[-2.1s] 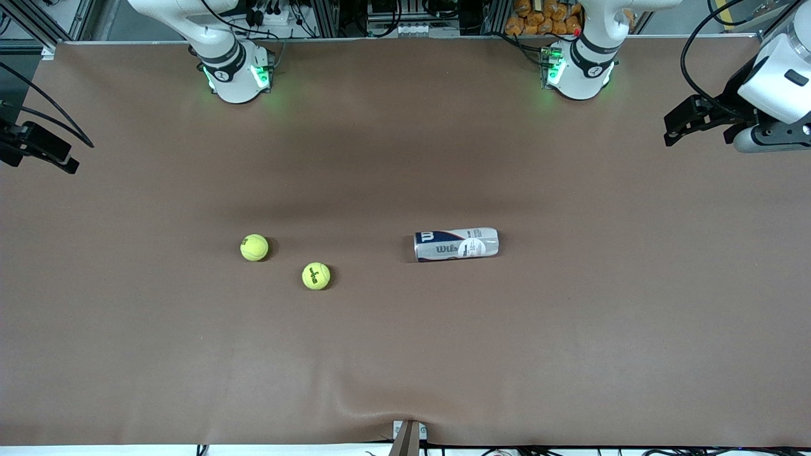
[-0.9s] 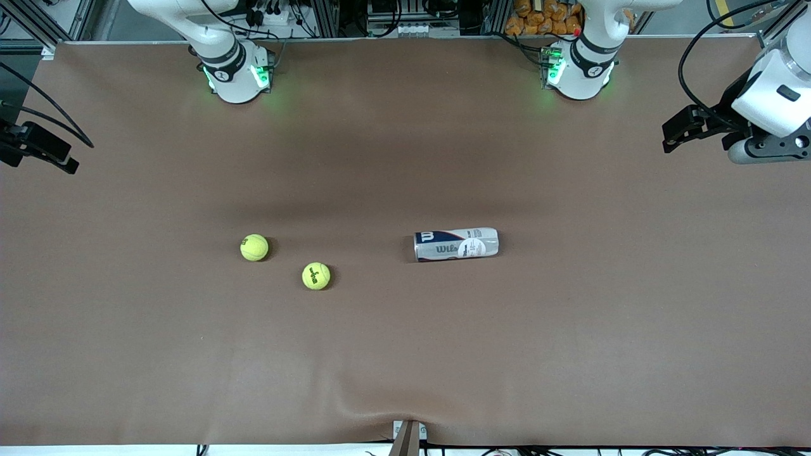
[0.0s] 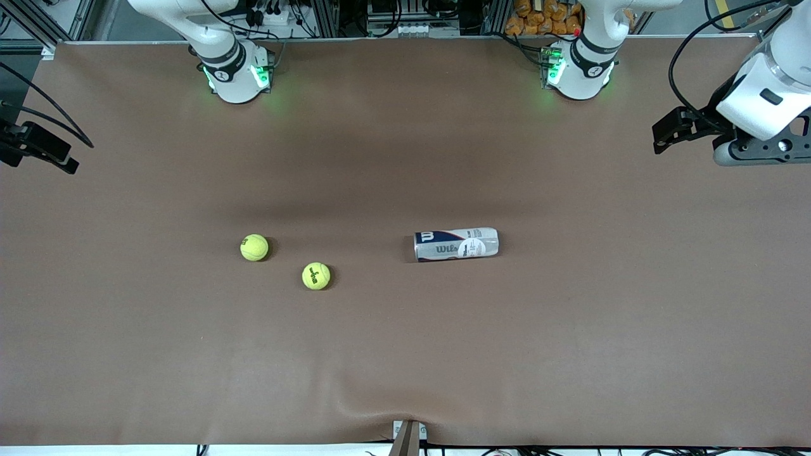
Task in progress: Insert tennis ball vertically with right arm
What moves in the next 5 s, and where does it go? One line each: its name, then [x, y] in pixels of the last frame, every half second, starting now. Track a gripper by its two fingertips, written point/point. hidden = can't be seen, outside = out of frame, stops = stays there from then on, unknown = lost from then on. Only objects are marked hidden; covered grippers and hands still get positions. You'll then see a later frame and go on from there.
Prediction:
robot's left gripper: [657, 150]/[712, 148] [652, 156]/[706, 154] [648, 156]/[701, 154] [615, 169]/[666, 171] [581, 181]/[632, 186] [517, 193]/[562, 205] [470, 202]/[508, 218] [461, 213]/[486, 237] [466, 216]/[483, 246] [471, 219]/[481, 251] [471, 222]/[478, 253]
robot's right gripper: [21, 162]/[74, 169] [21, 163]/[74, 169] [21, 163]/[74, 169] [20, 163]/[73, 169] [19, 163]/[73, 169] [18, 163]/[72, 170] [18, 163]/[71, 170] [18, 164]/[71, 171] [22, 167]/[75, 173] [50, 186]/[100, 191] [55, 187]/[105, 193]

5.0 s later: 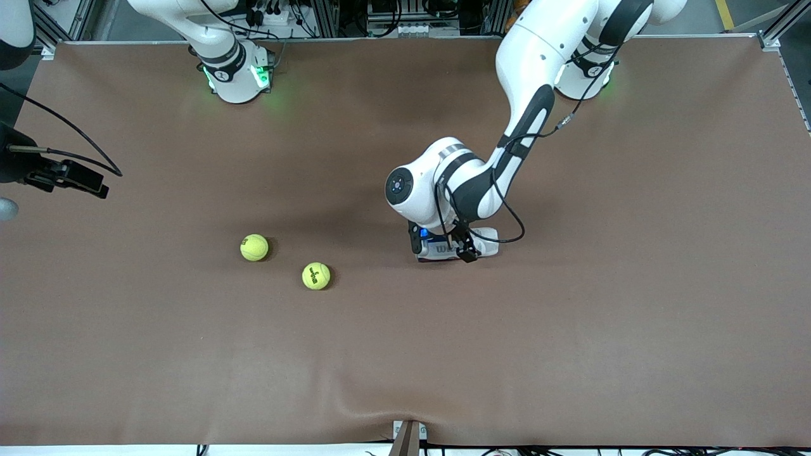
tennis ball can: [456, 244] [456, 244] [456, 244] [457, 245] [457, 246] [456, 247] [454, 247] [422, 242] [390, 236] [358, 231] [324, 218]
robot's left gripper: [471, 222]/[478, 253] [471, 224]/[477, 254] [474, 225]/[480, 255] [474, 229]/[480, 259] [474, 231]/[479, 258] [475, 235]/[479, 258] [473, 236]/[476, 258] [449, 233]/[451, 256] [409, 228]/[415, 250] [371, 225]/[382, 246] [335, 214]/[347, 234]
robot's right gripper: [55, 187]/[104, 193] [66, 190]/[115, 195] [83, 198]/[129, 203] [109, 206]/[153, 210] [127, 215]/[169, 218] stops

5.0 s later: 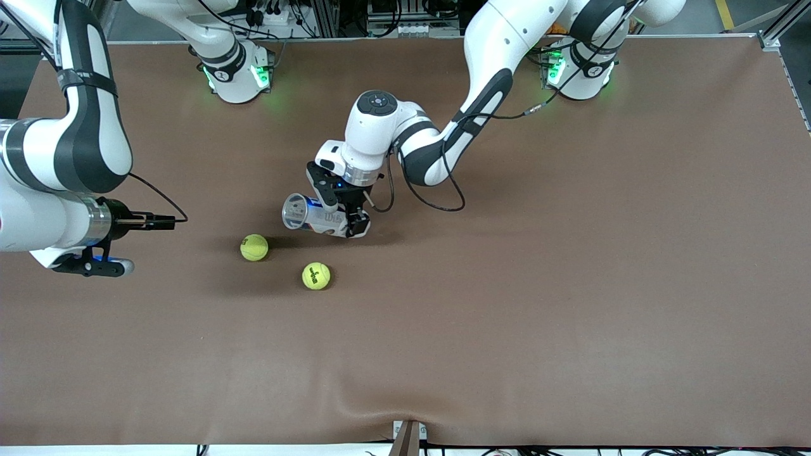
tennis ball can: [324, 218] [315, 213] [315, 213] [321, 217] [330, 219] [342, 228] stops
yellow tennis ball: [255, 247] [255, 247] [255, 247] [255, 247] [255, 247] [255, 247] [255, 247] [253, 249] [233, 248] [212, 242] [230, 230]
robot's left gripper: [336, 214]/[347, 235] [319, 211]/[331, 232] [314, 213]/[326, 234] [319, 219]/[330, 240] [326, 221]/[337, 242] [337, 230]/[348, 252] stops
robot's right gripper: [130, 218]/[171, 221] [130, 218]/[171, 221] [143, 221]/[182, 225] [187, 236]/[223, 242] [210, 247]/[243, 254] [225, 245]/[256, 252] [241, 245]/[271, 251] [246, 247]/[267, 252] [229, 246]/[252, 251] [203, 240]/[230, 244] [217, 227]/[244, 235]

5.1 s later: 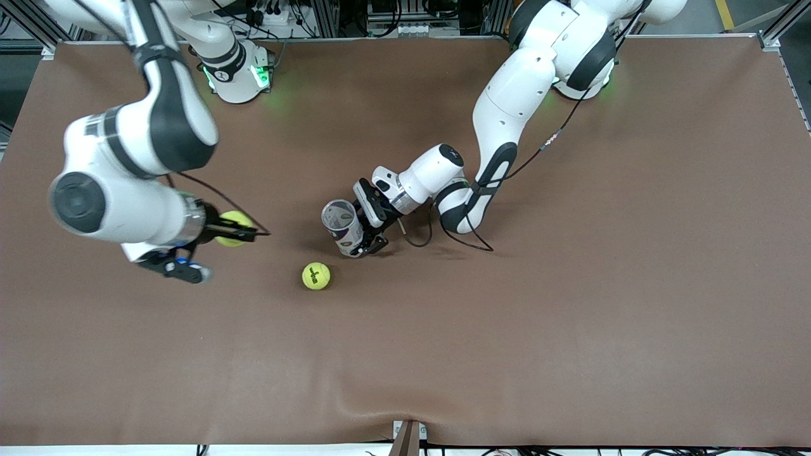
yellow tennis ball: [233, 228] [294, 206] [323, 205] [331, 211] [337, 215] stops
robot's right gripper: [225, 225]/[252, 233] [283, 203]/[310, 211] [318, 198]/[344, 206] [324, 205]/[349, 213] [323, 211]/[349, 219] [316, 209]/[352, 221] [297, 208]/[333, 222] [258, 227]/[293, 243] [267, 270]/[298, 286] [277, 277]/[307, 293] [287, 274]/[311, 297]

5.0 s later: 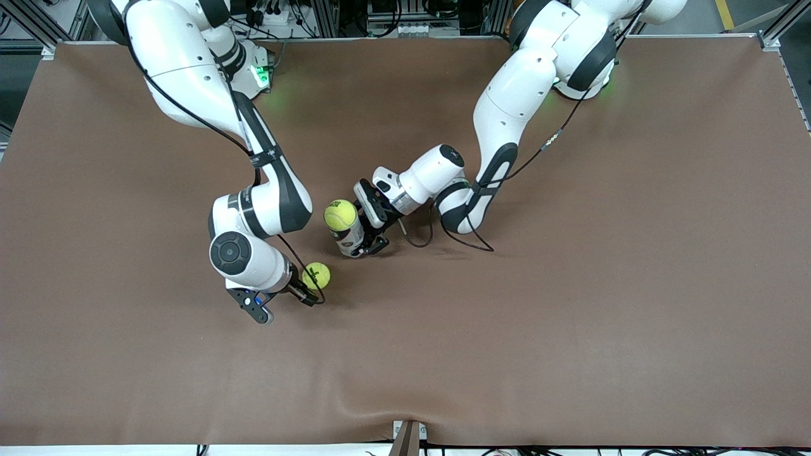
yellow tennis ball: [340, 215] [341, 215] [341, 215] [341, 216] [342, 217] [345, 215] [348, 213] [347, 214] [345, 217] [346, 221] [350, 231]
yellow tennis ball with black logo: [316, 276] [316, 276] [314, 274] [305, 269] [284, 251] [304, 226] [324, 215] [327, 210] [331, 206] [337, 208] [344, 216]
robot's right gripper: [287, 274]/[311, 297] [301, 264]/[324, 287] [304, 266]/[321, 283] [298, 266]/[315, 283] [267, 245]/[290, 260] [292, 219]/[316, 234] [313, 209]/[337, 222] [317, 201]/[342, 215] [318, 199]/[344, 213] [321, 200]/[346, 213] [329, 213]/[353, 227]

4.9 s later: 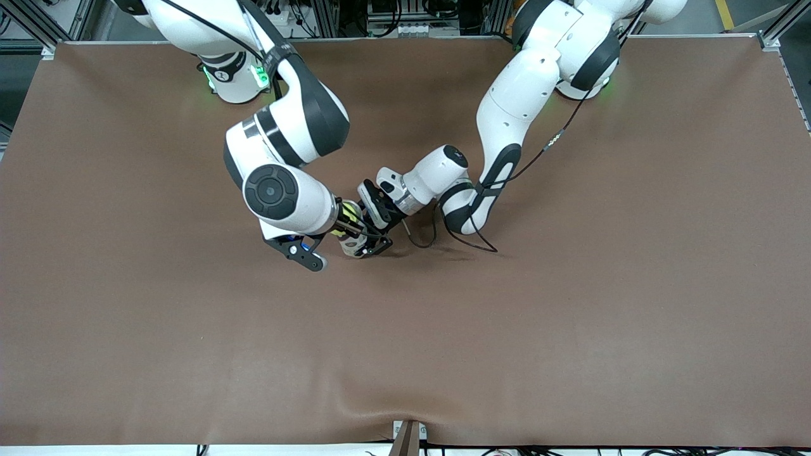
robot's left gripper: [344, 231]/[355, 254] [345, 232]/[356, 254] [345, 232]/[356, 254] [345, 232]/[356, 254] [355, 230]/[368, 257] [365, 224]/[380, 252] [396, 233]/[412, 262] [394, 236]/[414, 264] [400, 239]/[424, 266] [415, 229]/[444, 253] [448, 223]/[483, 243]
robot's right gripper: [328, 213]/[352, 227] [329, 213]/[353, 226] [322, 205]/[355, 222] [316, 206]/[351, 225] [211, 188]/[251, 208] [81, 186]/[126, 200] [56, 197]/[101, 210] [49, 206]/[94, 216] [51, 205]/[95, 214] [21, 196]/[63, 206] [25, 172]/[75, 177]

